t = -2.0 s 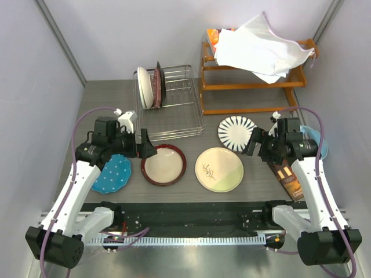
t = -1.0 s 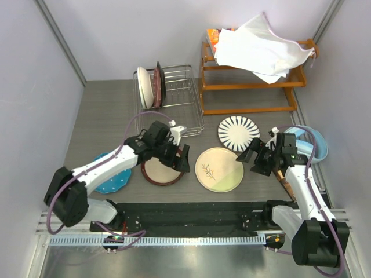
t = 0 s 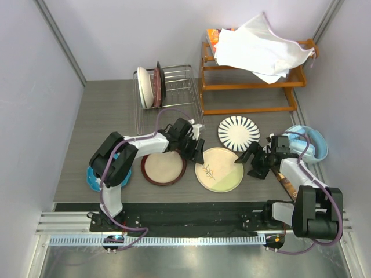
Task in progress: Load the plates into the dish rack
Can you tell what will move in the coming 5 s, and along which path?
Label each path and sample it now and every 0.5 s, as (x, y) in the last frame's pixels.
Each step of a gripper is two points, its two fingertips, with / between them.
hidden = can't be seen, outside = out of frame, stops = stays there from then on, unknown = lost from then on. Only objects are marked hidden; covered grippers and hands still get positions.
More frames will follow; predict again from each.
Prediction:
cream and green plate with sprig: (219, 170) (217, 170) (215, 170) (211, 168) (214, 174) (220, 171) (220, 179) (223, 177) (226, 175) (222, 131) (203, 93)
robot's left gripper: (196, 160)/(203, 163) (200, 162)/(200, 162) (195, 162)/(195, 162) (194, 158)/(194, 158) (198, 160)/(198, 161) (200, 163)/(200, 163) (203, 169)/(203, 169) (203, 169)/(203, 169) (200, 165)/(201, 166) (170, 102)/(188, 114) (117, 87)/(141, 91)
robot's right gripper: (236, 162)/(248, 173) (232, 161)/(242, 172) (227, 162)/(238, 171) (223, 164)/(232, 173) (224, 176)/(234, 183) (234, 161)/(241, 168) (224, 169)/(230, 174) (227, 165)/(232, 168) (232, 168)/(234, 169) (235, 129)/(237, 129) (197, 75)/(200, 74)

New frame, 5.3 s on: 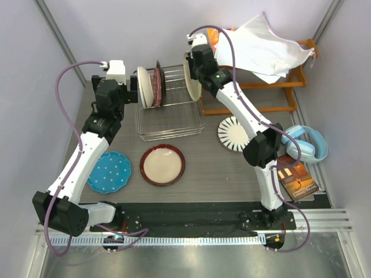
red-rimmed cream plate: (162, 164) (162, 164) (162, 164) (162, 164) (162, 164) (162, 164) (163, 165) (171, 166) (184, 169) stops
robot's left gripper: (105, 87)/(130, 87) (101, 89)/(126, 87) (104, 91)/(128, 89) (105, 115)/(126, 109) (110, 139)/(132, 135) (118, 147)/(137, 145) (115, 149)/(133, 145) (121, 150)/(137, 144) (146, 158)/(158, 156) (154, 172)/(164, 170) (164, 173)/(168, 172)
robot's right gripper: (192, 68)/(195, 68) (188, 61)/(192, 60) (187, 73)/(190, 72) (187, 78)/(195, 75) (200, 75)/(216, 71) (187, 162)/(192, 158) (175, 168)/(178, 165) (187, 174)/(191, 169) (202, 165)/(210, 161) (205, 171)/(214, 170) (199, 170)/(205, 171)

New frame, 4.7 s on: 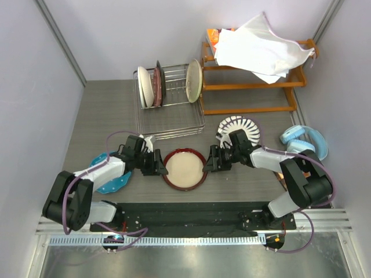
red-rimmed cream plate: (184, 169) (184, 168) (184, 168) (189, 169) (192, 169) (191, 171) (191, 172) (197, 160) (190, 109) (186, 69) (188, 73)
robot's left gripper: (160, 173)/(167, 172) (165, 172)/(166, 172) (165, 171)/(166, 171) (169, 173)/(170, 173) (171, 173)/(172, 173) (172, 169)/(173, 169) (169, 171)/(171, 171) (154, 142)/(167, 145) (115, 111)/(135, 113) stops
robot's right gripper: (203, 170)/(211, 171) (199, 169)/(204, 171) (199, 167)/(203, 171) (195, 164)/(200, 168) (198, 163)/(202, 165) (205, 163)/(210, 164) (200, 166)/(202, 166) (208, 149)/(210, 149) (203, 64)/(206, 64) (191, 67)/(195, 66) (193, 65)/(197, 64)

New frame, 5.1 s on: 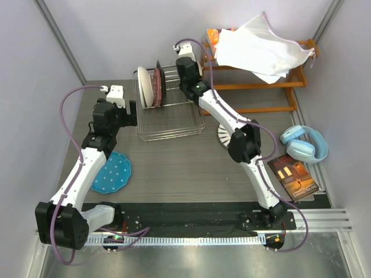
red-rimmed cream plate: (188, 75) (186, 79) (187, 82) stops
white plate with dark stripes: (239, 134) (239, 134) (239, 134) (239, 134) (239, 134) (233, 140) (225, 148) (205, 169) (200, 172) stops
robot's left gripper: (114, 110)/(135, 111) (115, 113)/(135, 115) (116, 114)/(136, 116) (118, 115)/(139, 117) (119, 119)/(140, 120) (119, 126)/(139, 126) (117, 128)/(138, 128) (110, 133)/(131, 130) (139, 148)/(153, 146) (163, 174)/(172, 173) (172, 173)/(179, 170)
robot's right gripper: (191, 68)/(195, 67) (189, 72)/(192, 71) (186, 82)/(193, 80) (192, 80)/(208, 76) (239, 131)/(239, 131) (232, 141)/(232, 141) (213, 156)/(213, 156) (194, 181)/(194, 181) (204, 158)/(210, 153) (217, 172)/(225, 174) (212, 170)/(219, 174)

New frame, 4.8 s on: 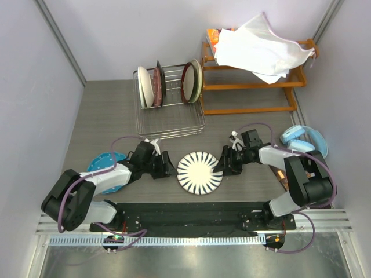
white plate with dark stripes: (200, 173) (195, 172) (195, 172) (201, 166) (198, 89) (178, 66) (179, 71) (181, 77) (182, 83) stops
robot's left gripper: (170, 174)/(177, 172) (175, 171)/(175, 171) (175, 172)/(175, 172) (170, 160)/(180, 158) (120, 94)/(142, 94) (103, 109)/(125, 108) (104, 110)/(126, 109) (105, 116)/(127, 116) (100, 122)/(122, 120) (92, 122)/(116, 118) (54, 87)/(84, 83)
robot's right gripper: (214, 171)/(221, 174) (210, 168)/(215, 173) (207, 168)/(211, 172) (213, 165)/(214, 166) (215, 90)/(217, 90) (190, 66)/(192, 66) (192, 65)/(194, 64) (188, 74)/(190, 73) (182, 83)/(188, 82) (179, 97)/(193, 90) (151, 159)/(151, 156)

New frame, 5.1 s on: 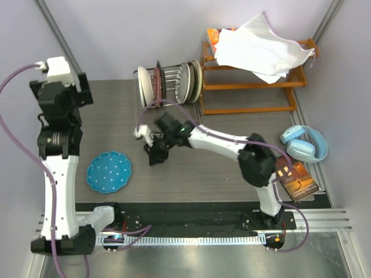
blue polka-dot plate: (109, 172) (109, 172) (110, 172) (156, 175) (183, 181) (184, 181) (184, 181) (185, 173) (186, 169) (191, 152) (188, 98)
robot's left gripper: (50, 92)/(80, 87) (49, 136)/(79, 128) (53, 140)/(82, 132) (87, 150)/(111, 146) (134, 171)/(146, 162) (149, 176)/(158, 169) (160, 183)/(166, 179) (167, 179)/(167, 179) (165, 180)/(169, 178) (144, 140)/(157, 138) (113, 105)/(131, 106)
robot's right gripper: (150, 165)/(150, 162) (123, 172)/(123, 169) (126, 174)/(126, 172) (172, 177)/(172, 175) (193, 172)/(198, 160) (206, 172)/(216, 170) (203, 179)/(213, 182) (192, 174)/(199, 179) (200, 175)/(202, 176) (205, 158)/(208, 157) (206, 98)/(210, 97)

